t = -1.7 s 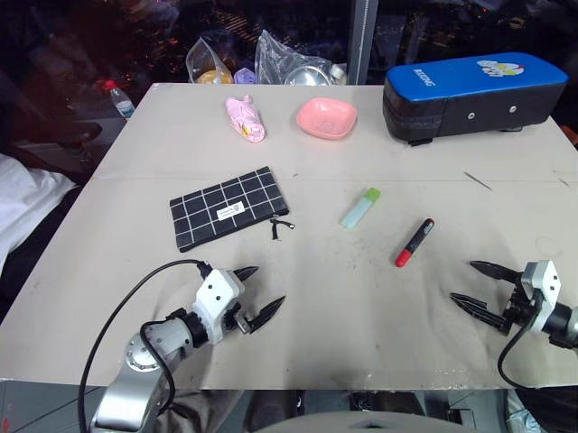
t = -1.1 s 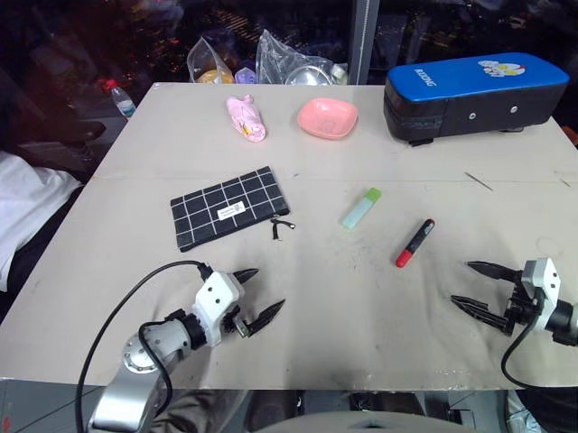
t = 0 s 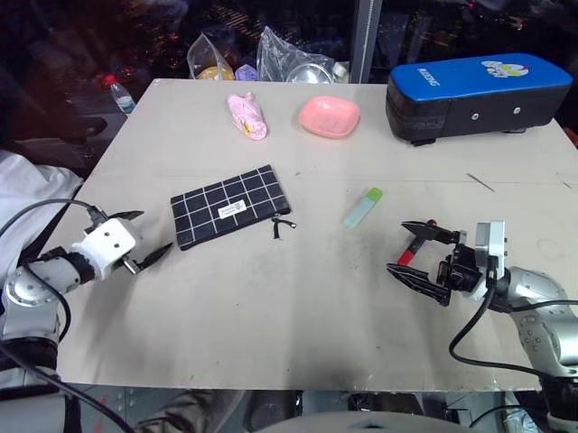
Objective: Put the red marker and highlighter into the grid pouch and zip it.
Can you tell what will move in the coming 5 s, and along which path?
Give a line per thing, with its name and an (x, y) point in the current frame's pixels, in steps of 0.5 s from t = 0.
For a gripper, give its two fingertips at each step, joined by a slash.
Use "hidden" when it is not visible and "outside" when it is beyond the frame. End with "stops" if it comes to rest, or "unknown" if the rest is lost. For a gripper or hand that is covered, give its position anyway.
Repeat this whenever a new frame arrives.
black grid zipper pouch: (229, 208) (245, 201) (260, 194) (275, 185) (283, 172) (296, 165) (329, 173) (354, 184) (355, 187) stops
left gripper: (144, 212)/(173, 243) (188, 203)/(211, 237) (232, 195)/(249, 231) (267, 184)/(278, 217) (282, 176)/(289, 194) (296, 180)/(299, 183) (315, 183)/(319, 187) (327, 191)/(330, 196) (329, 197)/(333, 202) (331, 204)/(335, 208) (331, 205)/(335, 209)
right gripper: (387, 265)/(401, 224) (390, 264)/(407, 225) (394, 263)/(414, 226) (396, 262)/(419, 226) (398, 260)/(422, 226) (398, 256)/(422, 223) (394, 226)/(422, 198) (389, 186)/(422, 167) (388, 183)/(418, 168) (387, 181)/(414, 169) (389, 180)/(401, 176)

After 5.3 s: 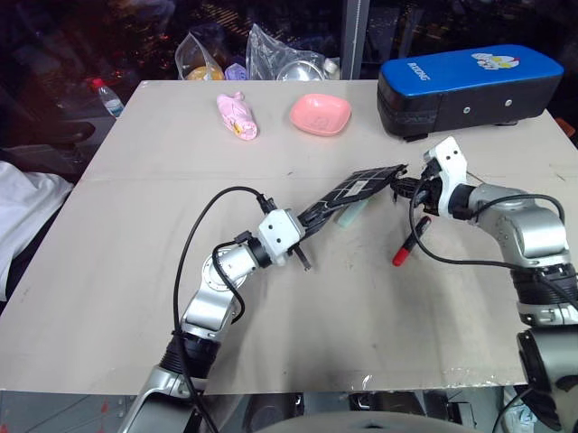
black grid zipper pouch: (353, 192) (355, 191) (358, 188) (355, 188) (352, 188) (353, 180) (358, 187) (353, 186) (354, 183) (340, 175) (340, 176)
left gripper: (331, 205)/(335, 209) (335, 204)/(339, 208) (325, 189)/(329, 193) (326, 187)/(329, 192) (332, 190)/(336, 195) (328, 195)/(331, 199) (329, 200)/(332, 205) (329, 198)/(332, 203) (327, 198)/(331, 202) (310, 184)/(313, 189) (310, 185)/(313, 190)
right gripper: (390, 183)/(395, 180) (378, 190)/(382, 187) (377, 197)/(380, 193) (364, 199)/(368, 196) (341, 195)/(345, 191) (368, 205)/(382, 179) (374, 181)/(378, 177) (350, 208)/(363, 166) (352, 207)/(372, 153) (394, 225)/(427, 219) (396, 245)/(423, 237)

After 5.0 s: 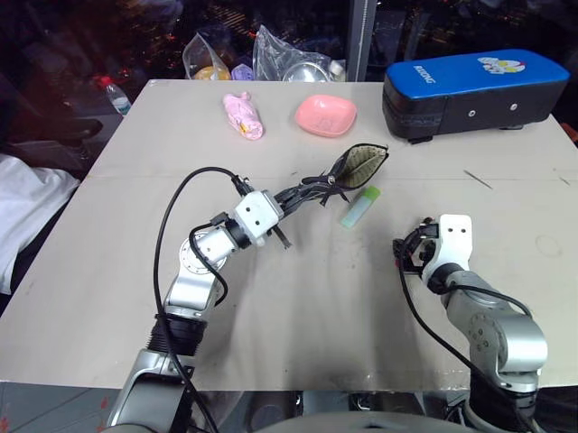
black grid zipper pouch: (340, 176) (339, 175) (345, 178) (353, 182) (341, 172) (305, 141) (292, 143) (298, 148) (305, 152) stops
red and black marker: (415, 243) (429, 187) (416, 169) hidden hidden hidden hidden hidden hidden hidden hidden
green highlighter: (360, 208) (360, 208) (360, 208) (360, 208) (360, 208) (360, 208) (360, 208) (360, 208) (360, 208) (352, 200) (411, 180)
left gripper: (310, 185)/(313, 190) (310, 184)/(314, 190) (317, 187)/(320, 193) (326, 191)/(329, 198) (316, 181)/(319, 187) (281, 153)/(285, 157) (266, 150)/(270, 154) (269, 153)/(273, 157) (275, 156)/(279, 161) stops
right gripper: (396, 245)/(423, 237) (425, 196)/(439, 184) (405, 181)/(410, 168) (367, 186)/(369, 175) (353, 192)/(360, 175) (355, 197)/(373, 162) (333, 196)/(360, 183) (334, 206)/(362, 199) (346, 210)/(368, 209) (347, 212)/(363, 207) (408, 191)/(422, 185)

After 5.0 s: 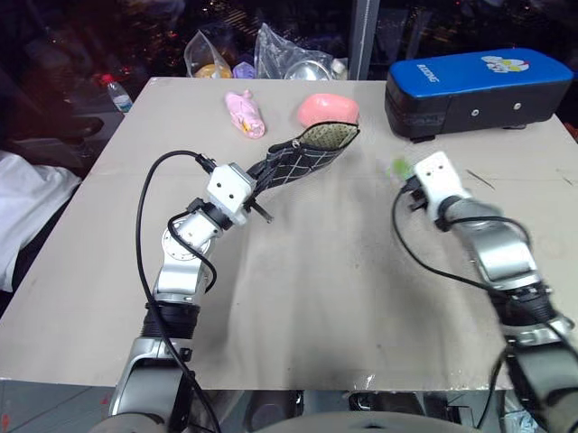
black grid zipper pouch: (304, 155) (329, 166) (352, 176) (358, 178) (365, 180) (366, 180) stops
green highlighter: (411, 180) (396, 173) (382, 168) (385, 176) (388, 185) (388, 185) (387, 186) (388, 188) (390, 185) (386, 189) (374, 185)
left gripper: (275, 160)/(280, 164) (303, 172)/(307, 177) (329, 185)/(331, 190) (332, 186)/(335, 191) (335, 187)/(338, 192) (336, 186)/(339, 191) (337, 186)/(340, 191) (337, 187)/(340, 192) (338, 189)/(340, 195) stops
right gripper: (408, 191)/(422, 185) (404, 180)/(410, 168) (394, 172)/(395, 153) (384, 193)/(393, 163) (374, 213)/(391, 173) (384, 195)/(410, 159) (388, 187)/(415, 159) (385, 197)/(407, 176) (393, 195)/(405, 177) (394, 198)/(396, 179) (386, 193)/(389, 159)

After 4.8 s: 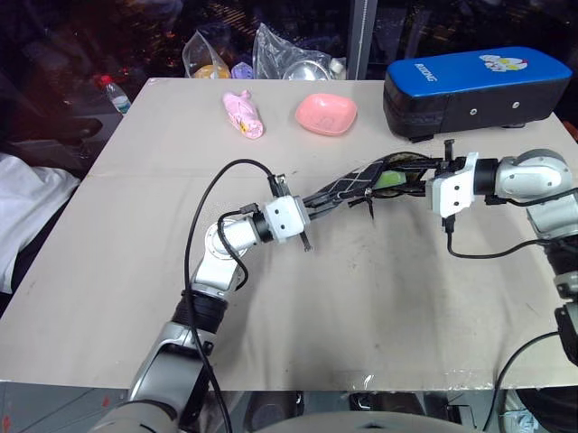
black grid zipper pouch: (368, 181) (370, 181) (370, 179) (370, 178) (372, 180) (375, 182) (378, 184) (379, 187) (378, 191) (377, 194) (374, 197)
green highlighter: (381, 181) (364, 189) (362, 188) (360, 186) hidden hidden (371, 190) (371, 190) hidden hidden hidden
left gripper: (338, 194)/(340, 199) (340, 190)/(342, 196) (341, 188)/(343, 194) (342, 187)/(345, 192) (344, 188)/(347, 193) (347, 190)/(349, 196) (349, 193)/(352, 198) (350, 197)/(353, 202) (350, 204)/(352, 210) (350, 210)/(351, 216) (348, 211)/(350, 218)
right gripper: (384, 189)/(386, 166) (390, 198)/(395, 148) (371, 199)/(384, 163) (351, 199)/(374, 178) (350, 203)/(375, 188) (364, 211)/(386, 196) (378, 218)/(397, 203) (377, 226)/(392, 213) (368, 222)/(379, 212) (361, 219)/(368, 213) (368, 221)/(372, 218)

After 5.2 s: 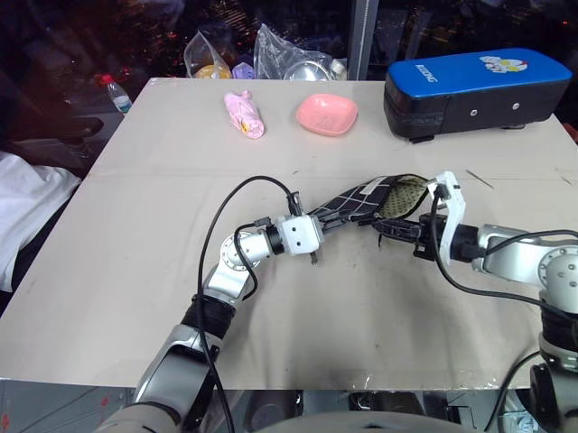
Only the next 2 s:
black grid zipper pouch: (372, 199) (373, 202) (370, 198) (347, 198) (347, 203)
left gripper: (347, 212)/(349, 218) (350, 214)/(351, 220) (350, 210)/(351, 216) (324, 203)/(332, 224) (270, 236)/(295, 264)
right gripper: (372, 224)/(376, 220) (396, 224)/(399, 220) (437, 194)/(441, 190) (440, 198)/(479, 180) (448, 244)/(476, 218)

